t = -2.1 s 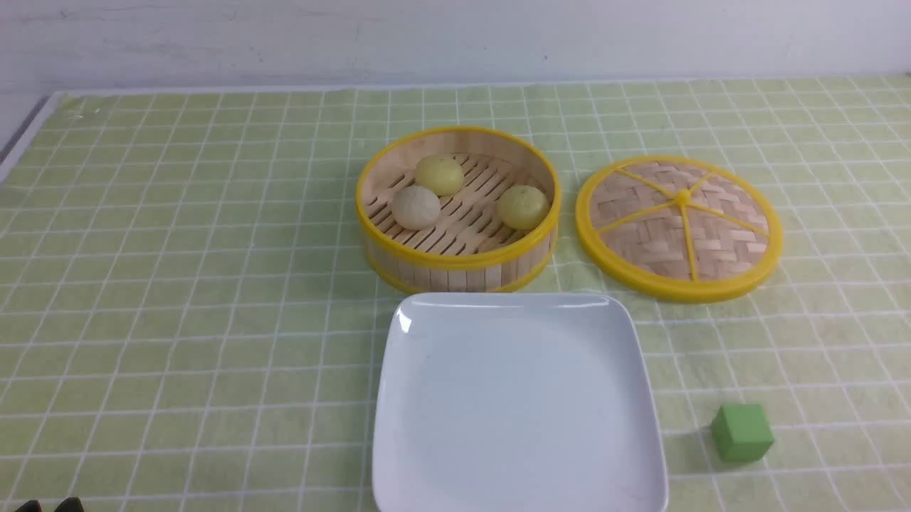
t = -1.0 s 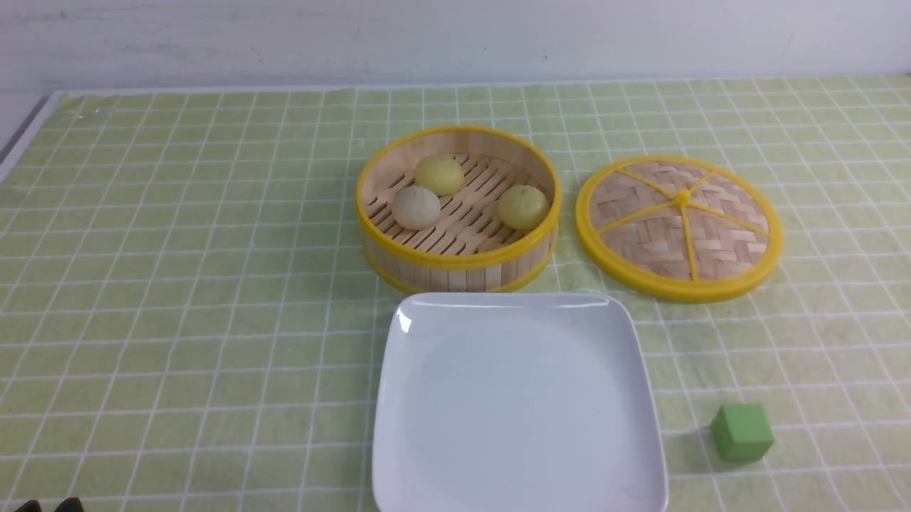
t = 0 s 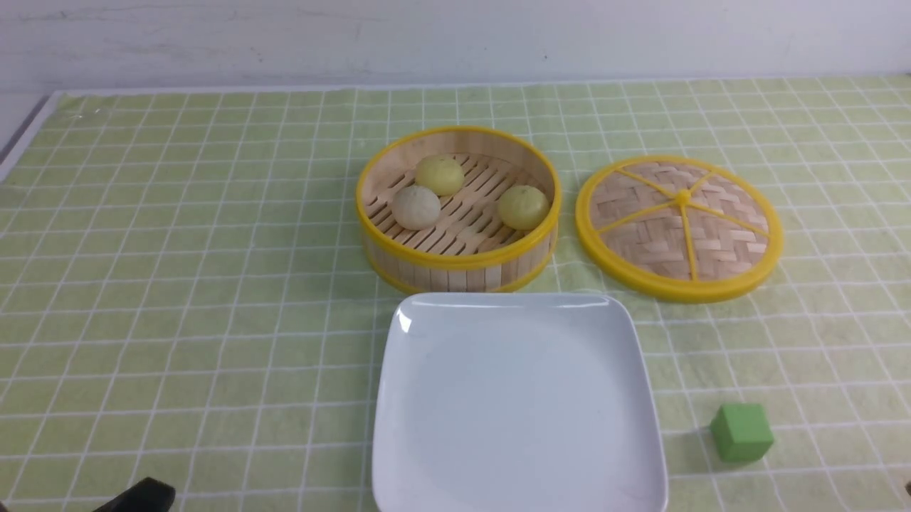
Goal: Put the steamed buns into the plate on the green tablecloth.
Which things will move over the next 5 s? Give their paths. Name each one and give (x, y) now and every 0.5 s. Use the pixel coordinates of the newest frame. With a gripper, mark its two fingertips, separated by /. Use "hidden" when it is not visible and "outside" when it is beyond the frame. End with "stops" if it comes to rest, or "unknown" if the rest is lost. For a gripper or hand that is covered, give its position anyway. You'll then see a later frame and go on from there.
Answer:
yellow steamed bun: (522, 206) (522, 206) (522, 206) (524, 205) (526, 203) (528, 202) (598, 223) (548, 354) stops
robot's left gripper: outside/(156, 492) (95, 428)/(97, 421) (173, 452)/(174, 451) (188, 438)/(197, 433) (186, 433)/(203, 423) (173, 435)/(193, 425) (168, 441)/(190, 430) (161, 439)/(187, 427) (157, 432)/(183, 421) (247, 293)/(247, 293) (398, 165)/(433, 160)
robot's right gripper: outside outside (904, 443)/(905, 443) (586, 293)/(590, 292) (506, 176)/(535, 167) (519, 180)/(522, 179) (577, 192)/(580, 191) (524, 339)/(555, 326) (684, 228)/(705, 218) (902, 414)/(902, 414) (874, 444)/(876, 443)

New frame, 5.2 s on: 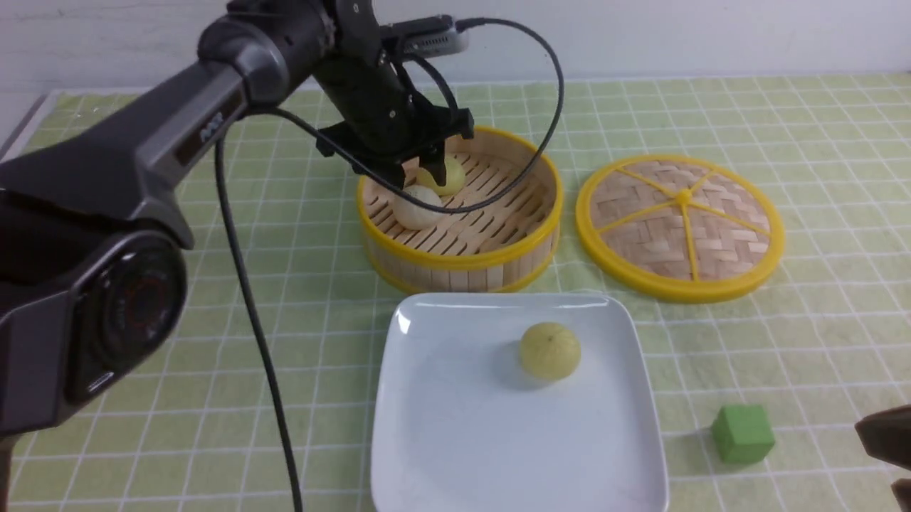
white steamed bun: (416, 208) (417, 159) (458, 266) (453, 313) (448, 350) (448, 350) (448, 350) (448, 350) (448, 350) hidden hidden
yellow steamed bun: (441, 175) (441, 175) hidden hidden (441, 176) (440, 179) (420, 183) (427, 142) (431, 439) (436, 430) (432, 440)
robot's left gripper: (404, 182)/(442, 178) (404, 192)/(406, 192) (450, 251)/(453, 252) (429, 307)/(469, 313) (401, 163)/(445, 156) (434, 182)/(462, 176) (421, 175)/(422, 175) (418, 145)/(420, 145) (429, 427)/(433, 428) (422, 382)/(478, 392) (412, 375)/(467, 386)
robot's right gripper: (867, 436)/(869, 435) (865, 436)/(869, 433) (864, 438)/(871, 434) (863, 440)/(873, 434) (860, 446)/(872, 438) (856, 440)/(870, 432) (854, 448)/(870, 438) (852, 450)/(870, 439) (851, 451)/(871, 439) outside outside

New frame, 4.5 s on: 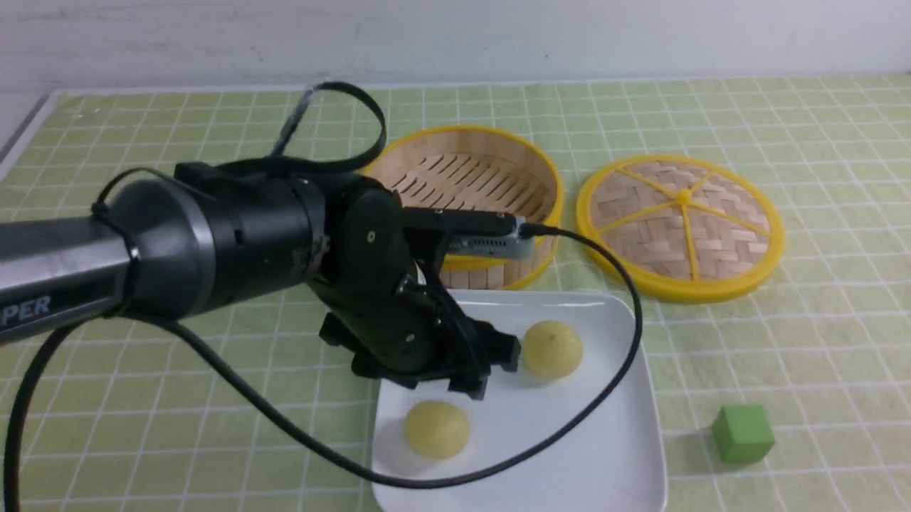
robot's left gripper: (422, 382)/(478, 392) (412, 375)/(467, 386) (432, 390)/(432, 390) (432, 390)/(432, 390) (432, 390)/(433, 390) (406, 339)/(408, 340) (182, 268)/(185, 269) outside (30, 462)/(35, 463) (163, 337)/(169, 338) (170, 385)/(176, 386)

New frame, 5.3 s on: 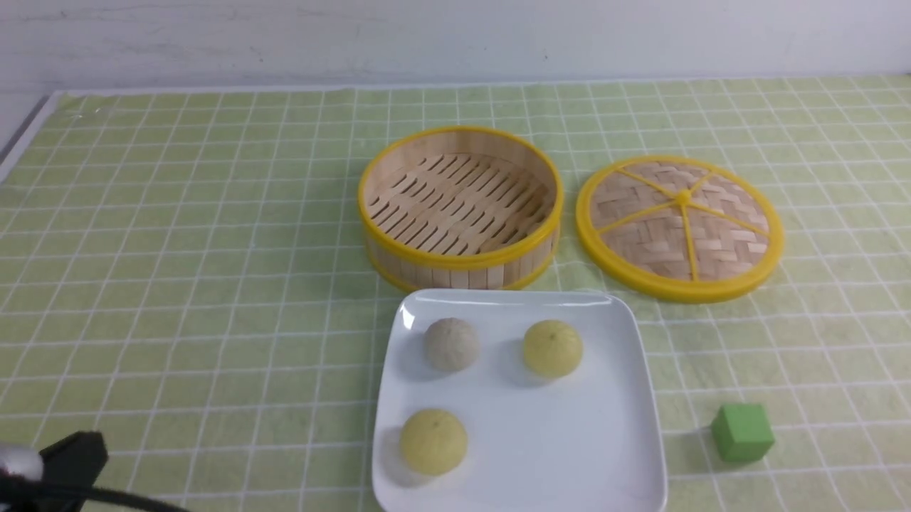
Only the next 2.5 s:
robot's left gripper: (96, 441)/(105, 442) outside outside outside outside outside

